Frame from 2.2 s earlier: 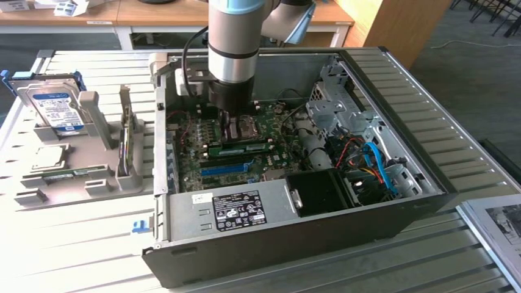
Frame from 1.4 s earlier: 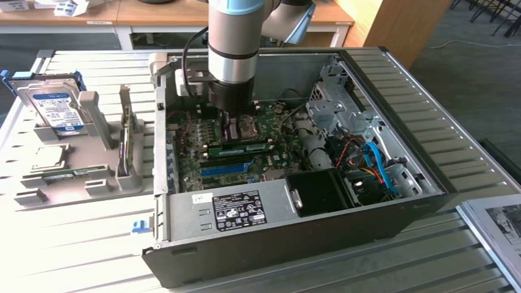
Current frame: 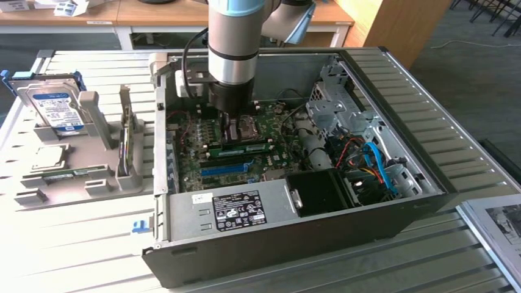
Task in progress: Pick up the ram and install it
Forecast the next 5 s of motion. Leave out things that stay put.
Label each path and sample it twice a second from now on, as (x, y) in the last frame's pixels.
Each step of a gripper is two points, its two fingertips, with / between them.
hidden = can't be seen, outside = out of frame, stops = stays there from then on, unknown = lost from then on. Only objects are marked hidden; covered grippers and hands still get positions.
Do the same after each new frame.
robot gripper: (228, 148)/(228, 146) (228, 147)/(228, 144) (228, 146)/(228, 143) (228, 145)/(228, 142) (228, 142)/(228, 139) (228, 137)/(228, 134) (228, 133)/(228, 130) (228, 129)/(228, 126) (228, 126)/(228, 123) (228, 123)/(228, 119) (228, 120)/(228, 117)

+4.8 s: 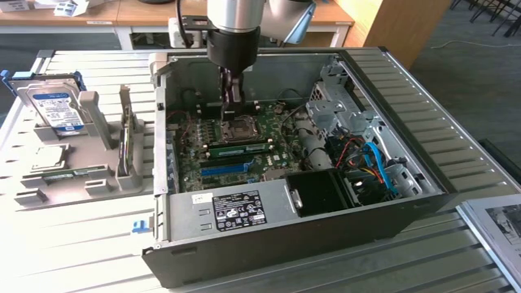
robot gripper: (228, 120)/(228, 117) (229, 119)/(229, 116) (229, 118)/(229, 114) (233, 117)/(233, 114) (238, 117)/(238, 113) (243, 116)/(243, 113) (244, 115)/(244, 112) (245, 113)/(245, 110) (247, 112)/(247, 108) stops

